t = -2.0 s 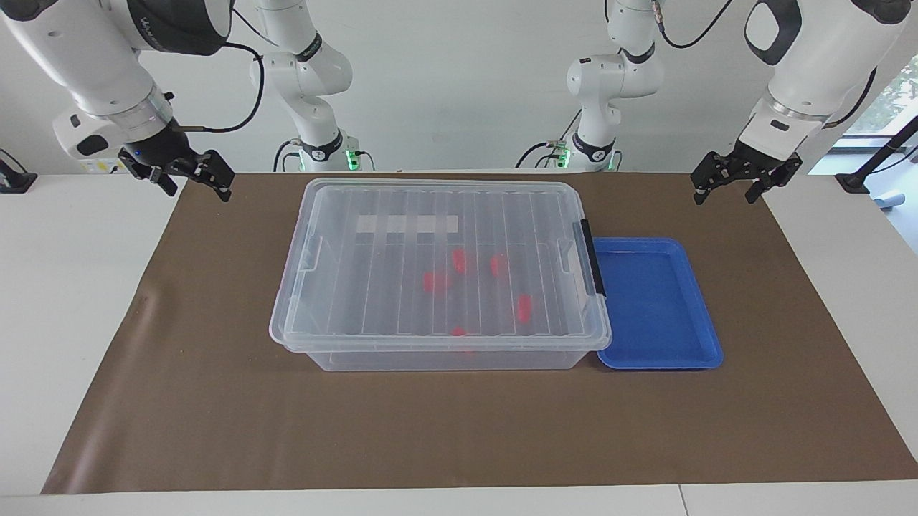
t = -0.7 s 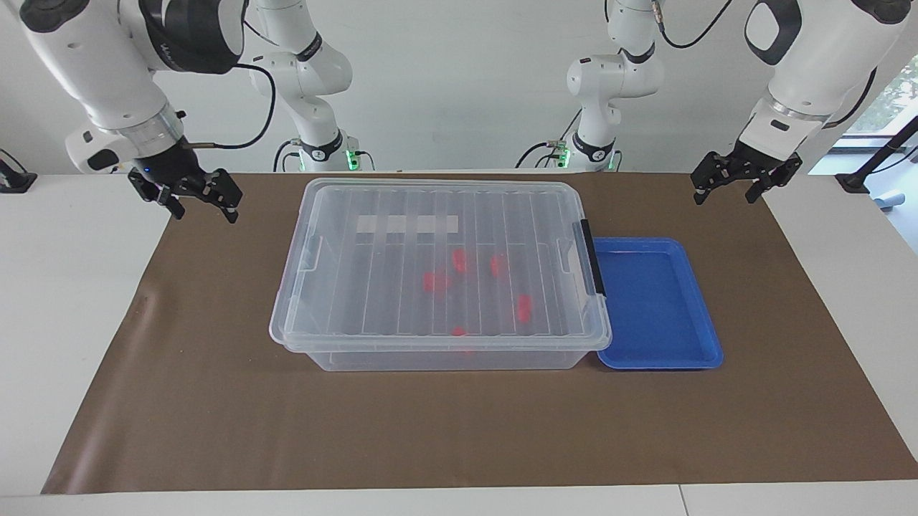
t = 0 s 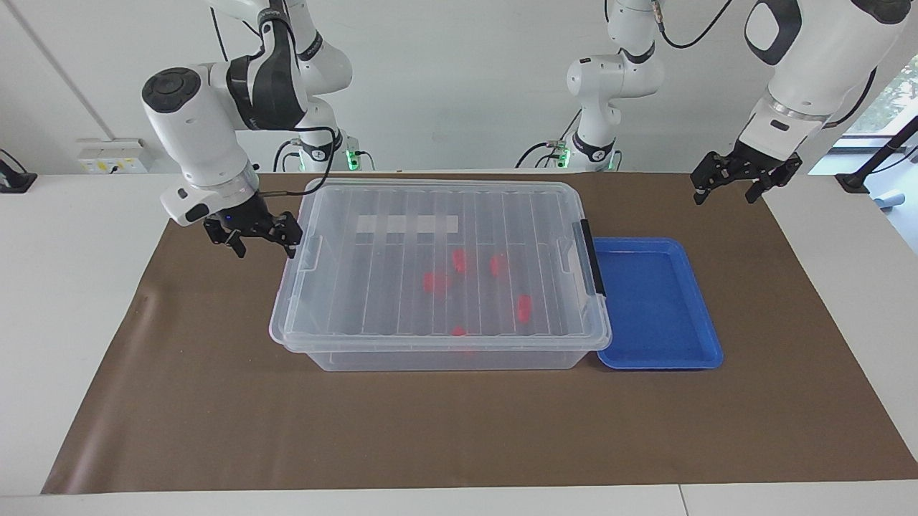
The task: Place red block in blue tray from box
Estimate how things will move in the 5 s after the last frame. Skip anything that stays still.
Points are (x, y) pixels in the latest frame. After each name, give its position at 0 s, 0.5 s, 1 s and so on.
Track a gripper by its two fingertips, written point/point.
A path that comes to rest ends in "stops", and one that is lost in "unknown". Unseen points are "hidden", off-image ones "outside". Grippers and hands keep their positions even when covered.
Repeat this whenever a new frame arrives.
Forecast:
clear plastic box lid: (440, 262) (440, 262) (440, 262) (430, 262) (394, 262) (366, 262) (341, 261) (330, 261) stops
robot's left gripper: (703, 199)/(751, 197) (703, 199)/(751, 197) (703, 199)/(751, 197) (703, 199)/(751, 197) (703, 199)/(751, 197) (702, 199)/(750, 197) (698, 199)/(747, 197) (642, 208)/(692, 209) (552, 226)/(597, 229) (519, 266)/(561, 269) (511, 287)/(550, 290)
robot's right gripper: (245, 254)/(291, 255) (250, 261)/(295, 262) (257, 263)/(302, 264) (243, 266)/(287, 265) (215, 267)/(260, 263) (187, 266)/(232, 261) (161, 262)/(208, 256) (151, 260)/(197, 253) (150, 260)/(196, 253) (146, 247)/(196, 239) (166, 206)/(218, 199)

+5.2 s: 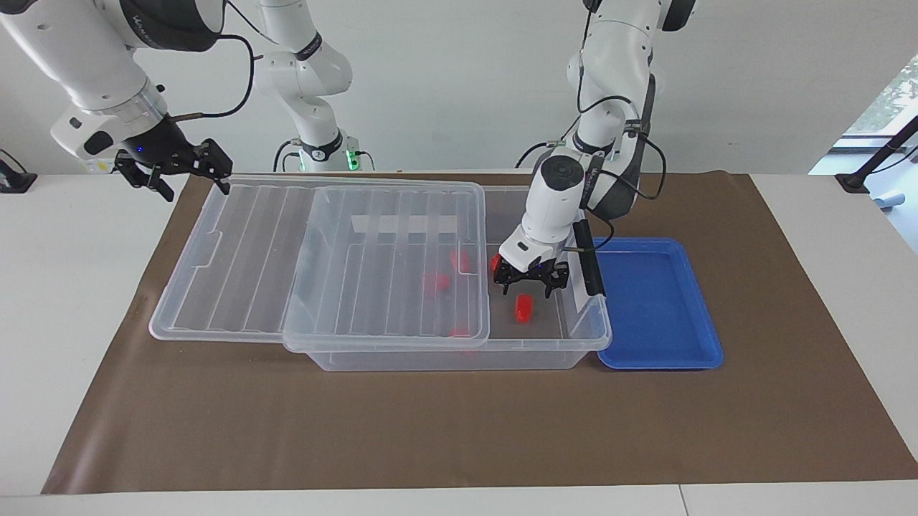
clear plastic box lid: (328, 261) (328, 261) (328, 261) (328, 261) (328, 261) (328, 261) (331, 261) (344, 261) (374, 262) (413, 262) (424, 262)
red block: (524, 308) (524, 308) (529, 297) (541, 270) (580, 252) (634, 258) (649, 288) (642, 306) stops
robot's left gripper: (507, 292)/(545, 295) (513, 302)/(530, 303) (521, 293)/(535, 294) (536, 257)/(551, 258) (595, 234)/(611, 234) (643, 253)/(658, 254) (640, 286)/(654, 287) (635, 299)/(649, 300) (630, 296)/(670, 298) (657, 257)/(702, 259) (708, 227)/(756, 225)
robot's right gripper: (173, 198)/(225, 192) (182, 196)/(234, 191) (183, 196)/(235, 191) (189, 201)/(228, 196) (173, 217)/(173, 217) (172, 242)/(172, 242) (180, 254)/(180, 254) (192, 257)/(193, 257) (231, 261)/(232, 261) (261, 262)/(262, 262) (274, 261)/(274, 261)

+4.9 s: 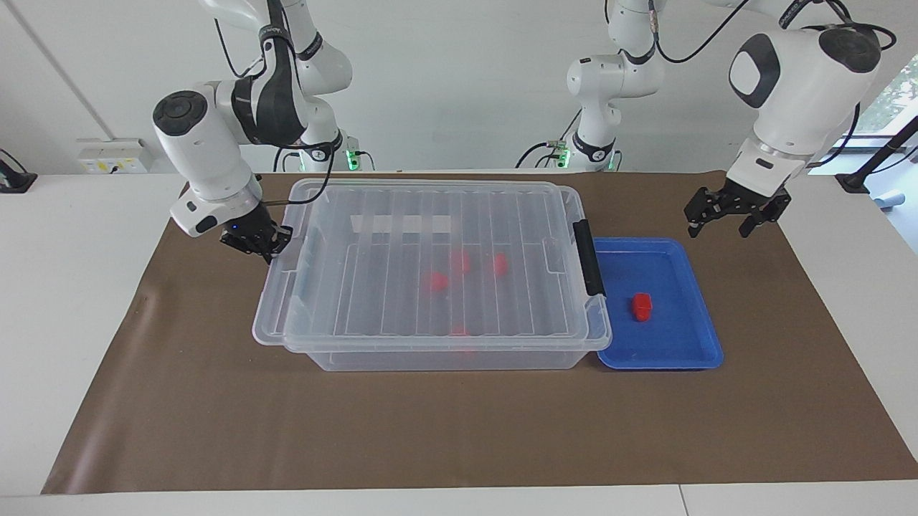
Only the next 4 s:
robot's left gripper: (697, 232)/(745, 231) (713, 209)/(761, 208) (708, 195)/(757, 195) (708, 192)/(757, 192) stops
robot's right gripper: (271, 261)/(271, 261) (283, 260)/(284, 260) (286, 260)/(286, 260) (286, 260)/(287, 260) (287, 260)/(287, 260) (257, 228)/(259, 228) (199, 195)/(230, 198) (179, 193)/(228, 197) (180, 195)/(231, 196)

